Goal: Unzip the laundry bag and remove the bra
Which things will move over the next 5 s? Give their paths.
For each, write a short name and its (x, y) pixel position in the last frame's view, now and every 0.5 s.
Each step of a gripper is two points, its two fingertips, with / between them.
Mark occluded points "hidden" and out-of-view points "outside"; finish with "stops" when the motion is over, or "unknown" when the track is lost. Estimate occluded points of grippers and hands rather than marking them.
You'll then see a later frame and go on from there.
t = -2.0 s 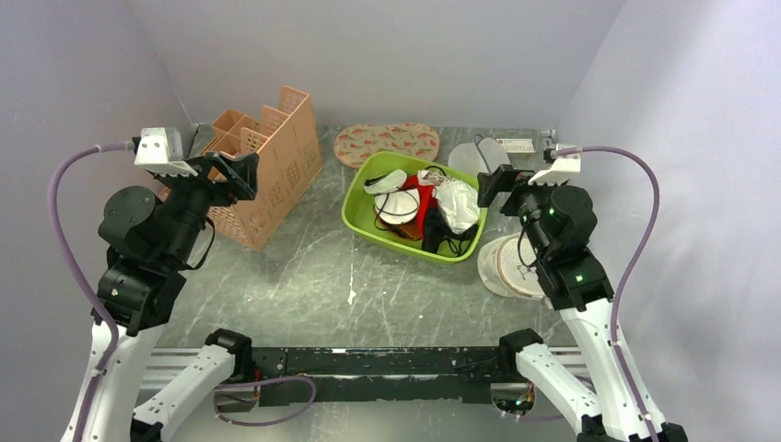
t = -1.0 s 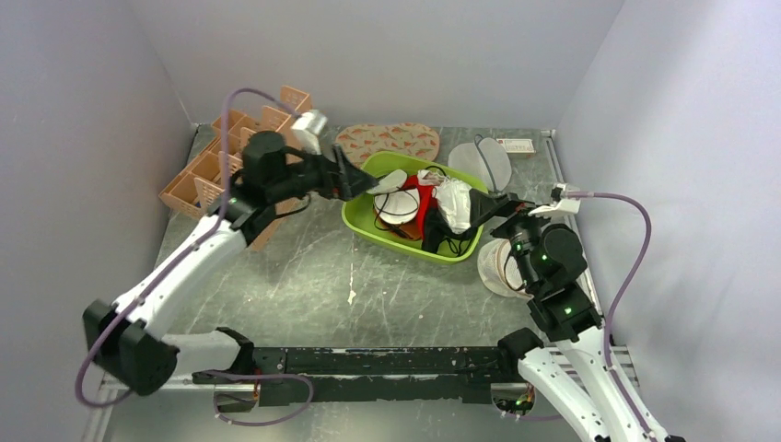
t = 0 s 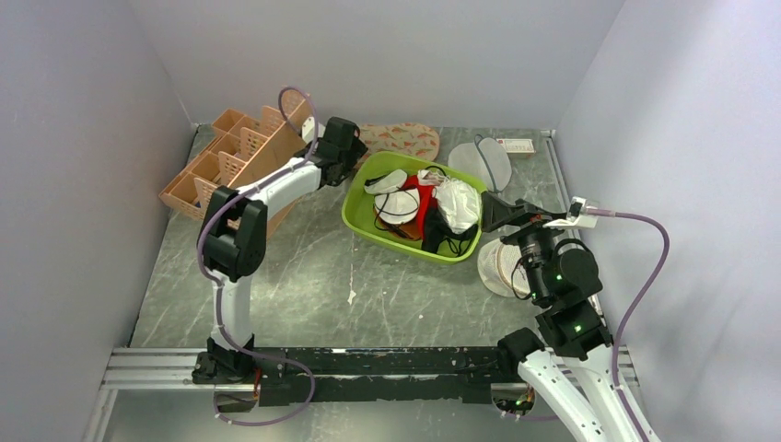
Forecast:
floral peach laundry bag: (387, 145) (387, 145) (387, 145) (381, 101) (372, 103) (342, 223) (323, 277) (318, 282) (318, 282) (318, 283) (323, 275)
green bin of bras: (415, 206) (415, 206) (415, 206) (416, 211) (416, 214) (416, 214) (417, 211) (423, 196) (428, 186) stops
white mesh bag with gray zipper: (480, 164) (480, 164) (480, 164) (480, 164) (480, 164) (480, 164) (480, 163) (484, 157) (488, 149) stops
robot's left gripper: (344, 172)/(363, 151) (342, 180)/(357, 158) (353, 161)/(358, 152) (355, 119)/(355, 119) (328, 100)/(328, 100) (303, 206)/(303, 206) (278, 251)/(292, 246) (264, 250)/(293, 239) (280, 252)/(309, 243) (294, 275)/(320, 264) (322, 264)/(348, 258)
robot's right gripper: (485, 191)/(518, 198) (484, 193)/(516, 200) (486, 191)/(518, 197) (481, 190)/(513, 196) (466, 196)/(498, 202) (415, 225)/(442, 217) (364, 275)/(386, 263) (367, 262)/(395, 254) (385, 242)/(414, 238) (371, 277)/(392, 268) (342, 323)/(351, 313)

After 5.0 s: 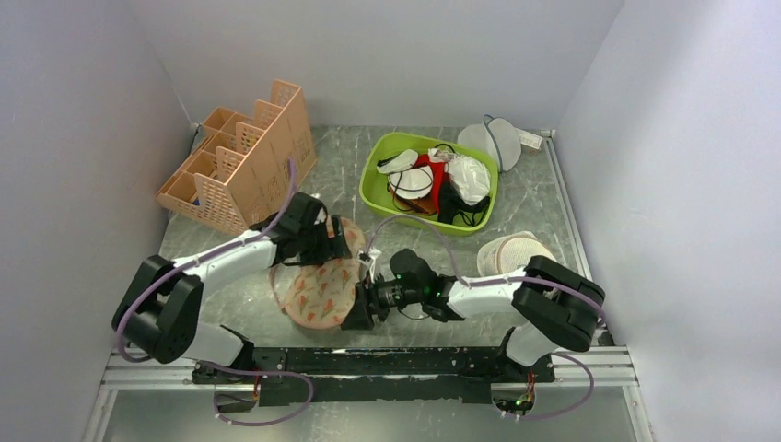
floral peach laundry bag: (323, 275) (333, 276) (331, 276) (328, 275) (340, 276) (342, 279) (344, 281) (346, 282) (349, 281) (350, 282) (346, 287)
robot's left gripper: (324, 262)/(350, 256) (310, 249)/(340, 249) (343, 263)/(372, 273) (349, 268)/(356, 271) (358, 273)/(358, 273) (361, 277)/(361, 277) (361, 280)/(361, 280) (362, 279)/(362, 279) (362, 278)/(362, 278) (356, 273)/(369, 279) (384, 292)/(397, 295)
robot's right gripper: (342, 325)/(350, 315) (378, 281)/(403, 269) (408, 265)/(439, 259) (406, 271)/(436, 265) (401, 276)/(424, 266) (400, 262)/(411, 253) (395, 265)/(402, 257) (394, 262)/(397, 259) (396, 257)/(397, 257) (402, 269)/(402, 268) (399, 285)/(399, 285)

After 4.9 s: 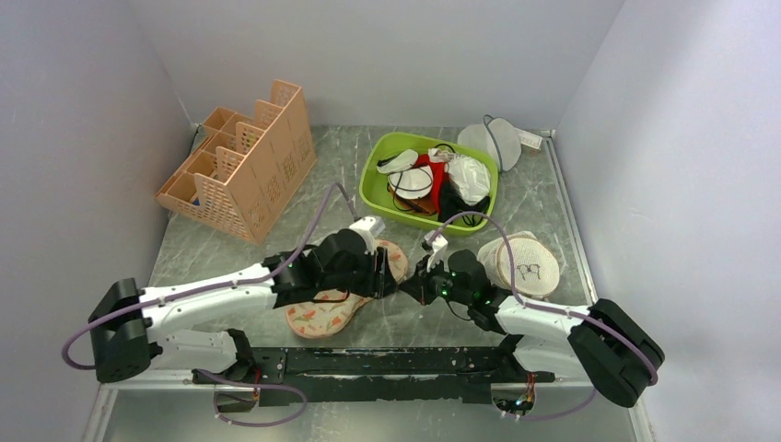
floral peach laundry bag: (347, 288) (339, 281) (341, 267) (339, 265) (336, 265) (327, 261) (327, 259) (350, 257) stops
robot's left gripper: (384, 285)/(398, 289) (358, 296)/(376, 298) (356, 302)/(372, 300) (371, 298)/(383, 289) (373, 291)/(373, 291) (357, 289)/(357, 289) (348, 294)/(348, 294) (337, 296)/(342, 295) (336, 307)/(351, 302) (350, 302)/(352, 301) (339, 302)/(339, 302)
robot's right gripper: (399, 285)/(400, 285) (396, 294)/(396, 293) (385, 298)/(386, 297) (382, 302)/(383, 301) (382, 301)/(382, 300) (387, 293)/(388, 293) (388, 295)/(389, 295) (380, 317)/(380, 316) (375, 314)/(376, 313) (376, 313)/(377, 312) (397, 288)/(398, 288)

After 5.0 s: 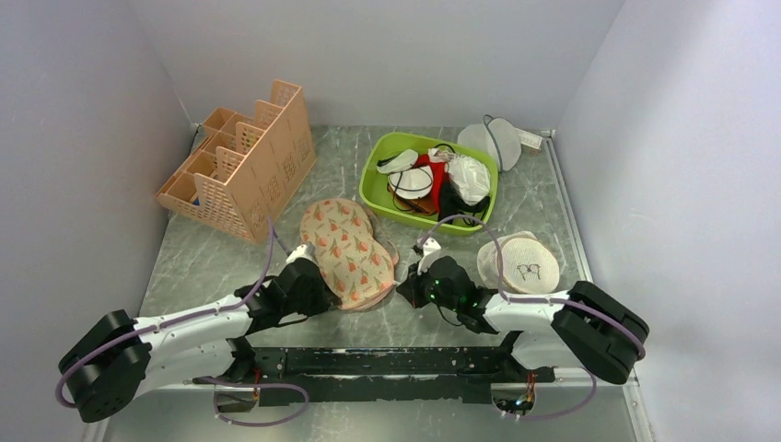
robot's left gripper: (338, 301)/(338, 301) (323, 292)/(324, 292) (309, 302)/(326, 297) (309, 301)/(325, 292) (333, 294)/(349, 288) (346, 304)/(355, 301) (343, 303)/(353, 300) (332, 296)/(344, 293) (318, 293)/(344, 287) (330, 305)/(352, 309) (336, 303)/(359, 311)
robot's right gripper: (398, 287)/(399, 287) (381, 307)/(381, 307) (369, 313)/(370, 312) (370, 311)/(370, 310) (372, 310)/(373, 310) (373, 311)/(374, 310) (387, 280)/(388, 279) (378, 312)/(378, 312) (367, 316)/(367, 316) stops

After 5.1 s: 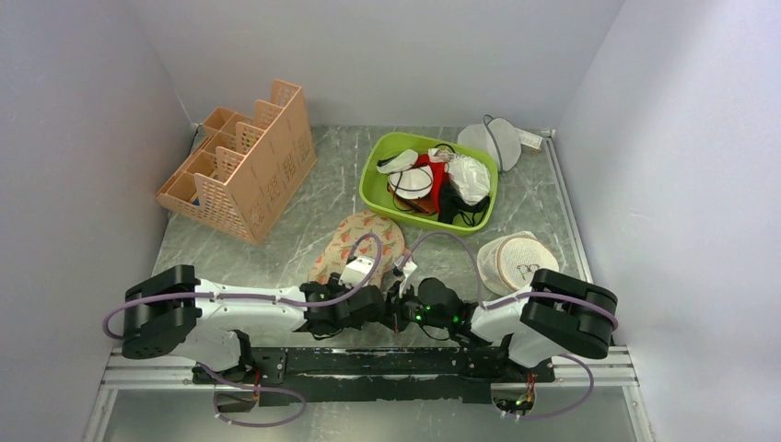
floral peach laundry bag: (359, 265) (360, 262) (356, 262) (353, 265) (352, 266) (350, 266) (349, 269) (348, 270) (349, 272) (347, 276) (341, 280)
robot's left gripper: (340, 304)/(359, 311) (346, 311)/(356, 313) (339, 311)/(353, 313) (336, 299)/(362, 305) (353, 289)/(376, 297) (353, 294)/(358, 296) (354, 296)/(355, 297) (356, 296)/(357, 296) (352, 299)/(352, 299) (331, 304)/(346, 308) (350, 290)/(374, 300)
robot's right gripper: (369, 314)/(370, 313) (381, 302)/(381, 302) (395, 280)/(395, 279) (391, 286)/(396, 282) (392, 282)/(404, 275) (379, 290)/(385, 284) (363, 293)/(368, 285) (361, 288)/(362, 288) (386, 273)/(386, 273) (392, 284)/(393, 283) (385, 294)/(386, 293)

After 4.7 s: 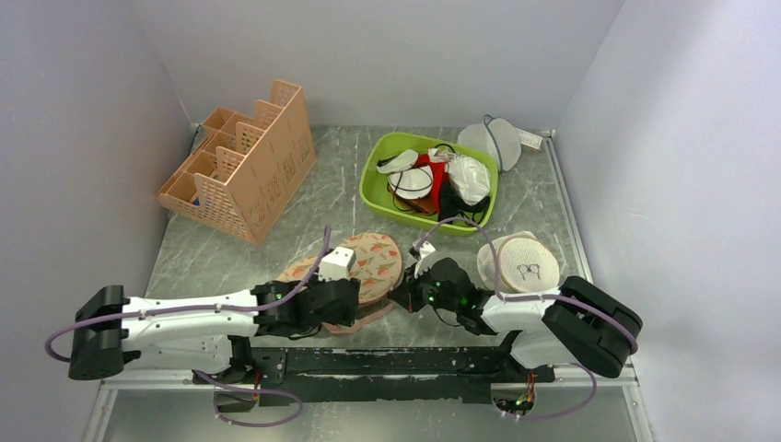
floral peach laundry bag: (343, 280) (340, 280) (337, 281) (336, 280) (340, 275) (343, 270) (344, 270) (343, 267) (346, 263) stops
robot's left gripper: (333, 299)/(356, 307) (360, 288)/(382, 299) (367, 292)/(371, 294) (358, 300)/(358, 300) (342, 302)/(345, 303) (328, 293)/(356, 301) (364, 295)/(386, 310) (372, 303)/(372, 303) (360, 306)/(360, 306) (329, 295)/(351, 299) (342, 292)/(364, 299)
robot's right gripper: (389, 294)/(389, 293) (385, 292)/(385, 292) (385, 292)/(386, 291) (403, 278)/(403, 278) (397, 306)/(398, 305) (392, 306)/(392, 305) (392, 301)/(393, 300) (397, 295)/(398, 295) (406, 285)/(407, 285) (397, 299)/(397, 299) (390, 303)/(391, 302)

